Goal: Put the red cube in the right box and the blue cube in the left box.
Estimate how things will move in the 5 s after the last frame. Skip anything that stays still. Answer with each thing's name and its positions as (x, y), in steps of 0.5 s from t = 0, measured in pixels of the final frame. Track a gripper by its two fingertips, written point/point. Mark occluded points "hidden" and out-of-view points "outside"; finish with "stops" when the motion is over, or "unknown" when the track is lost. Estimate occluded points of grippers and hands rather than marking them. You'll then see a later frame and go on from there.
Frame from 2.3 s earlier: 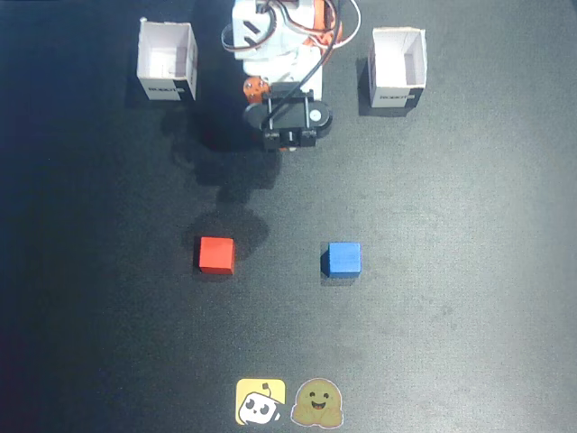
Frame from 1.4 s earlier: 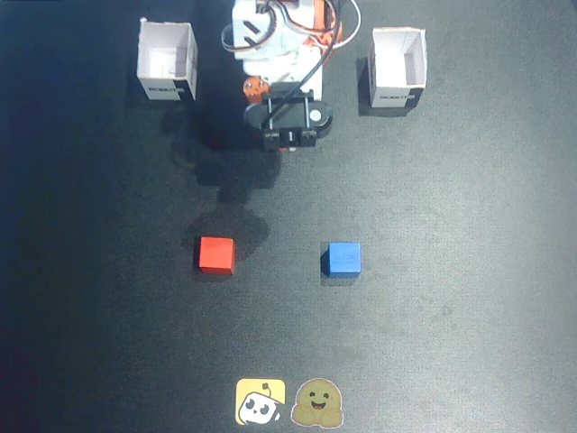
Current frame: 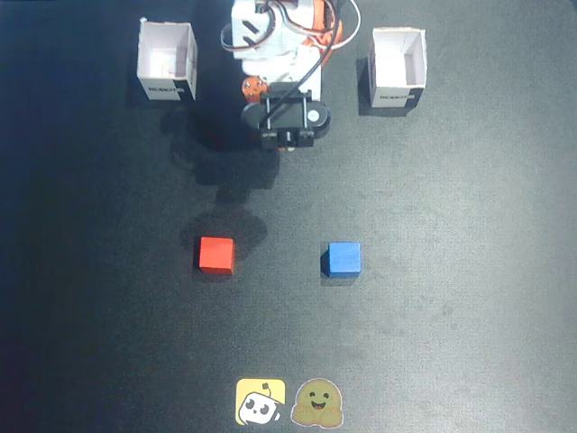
red cube: (216, 255) (216, 255) (216, 255) (216, 255) (216, 255) (216, 255) (212, 248) (190, 214) (168, 179) (150, 127) (142, 77)
gripper: (286, 147)/(286, 147) (285, 160)/(285, 160) (258, 199)/(258, 199) (250, 242)/(225, 242) (245, 266)/(205, 267) (241, 257)/(200, 258) (237, 258)/(203, 259) (237, 253)/(213, 253) (204, 219)/(178, 213) (150, 132)/(130, 115) (152, 91)/(137, 70)

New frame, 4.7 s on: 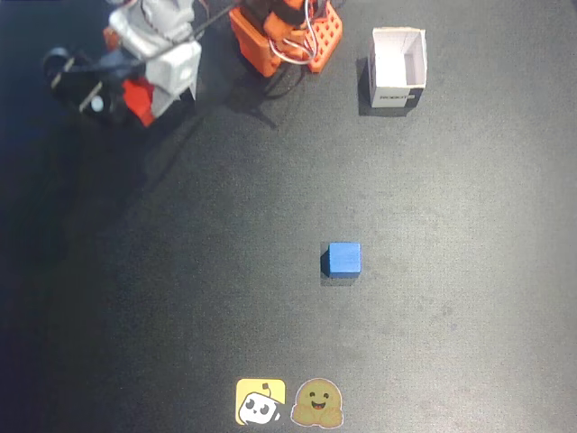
red cube: (144, 101) (141, 60) (154, 36) (160, 43) (168, 59) stops
gripper: (154, 110)/(136, 92) (152, 76)/(139, 55) (161, 51)/(155, 28) (162, 55)/(157, 32) (158, 54)/(149, 24) (127, 58)/(121, 45) (159, 113)/(157, 112) (251, 148)/(249, 147) (285, 153)/(282, 153) (306, 152)/(304, 152) (335, 185)/(326, 186)

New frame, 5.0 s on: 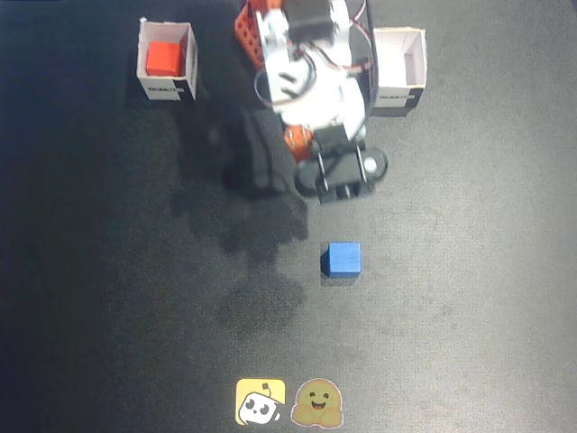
blue cube: (344, 259) (344, 259) (344, 259) (344, 259) (345, 259) (341, 256) (318, 237) (328, 208) (383, 162) (428, 112) (441, 73)
gripper: (335, 185)/(326, 186) (350, 218)/(323, 222) (366, 244)/(330, 249) (371, 256)/(331, 261) (371, 264)/(335, 268) (360, 266)/(336, 268) (337, 246)/(312, 247) (340, 210)/(314, 212) (400, 165)/(376, 175) (439, 102)/(420, 120) (450, 58)/(436, 78)

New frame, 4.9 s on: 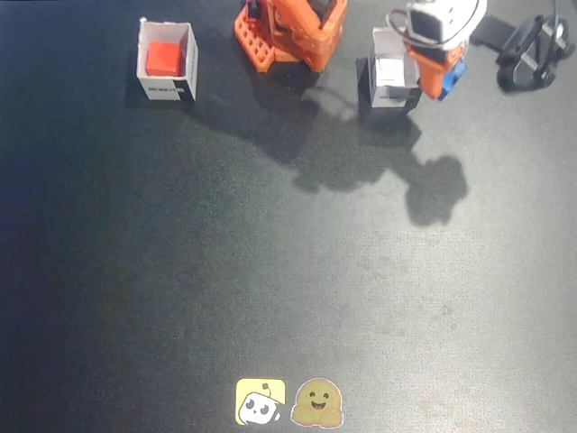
blue cube: (446, 78) (420, 49) (406, 44) (412, 56) (411, 62) (398, 77) stops
gripper: (452, 65)/(437, 85) (425, 37)/(412, 58) (409, 34)/(395, 54) (416, 45)/(402, 65) (420, 48)/(406, 71) (418, 45)/(413, 55) (429, 62)/(429, 62) (421, 110)/(421, 110) (357, 148)/(357, 148) (296, 166)/(296, 166) (294, 140)/(294, 140)

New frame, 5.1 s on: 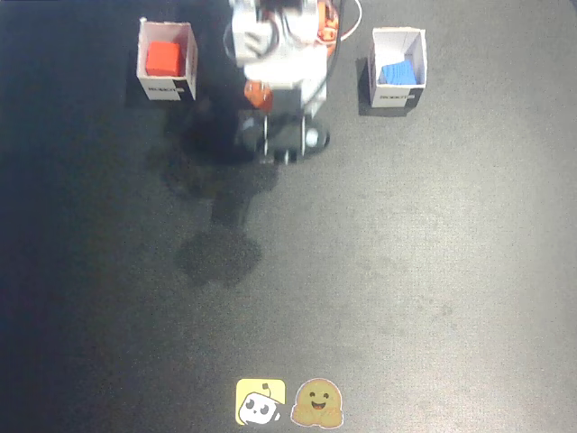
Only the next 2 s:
gripper: (294, 133)/(294, 133) (286, 140)/(285, 140) (286, 146)/(286, 146) stops

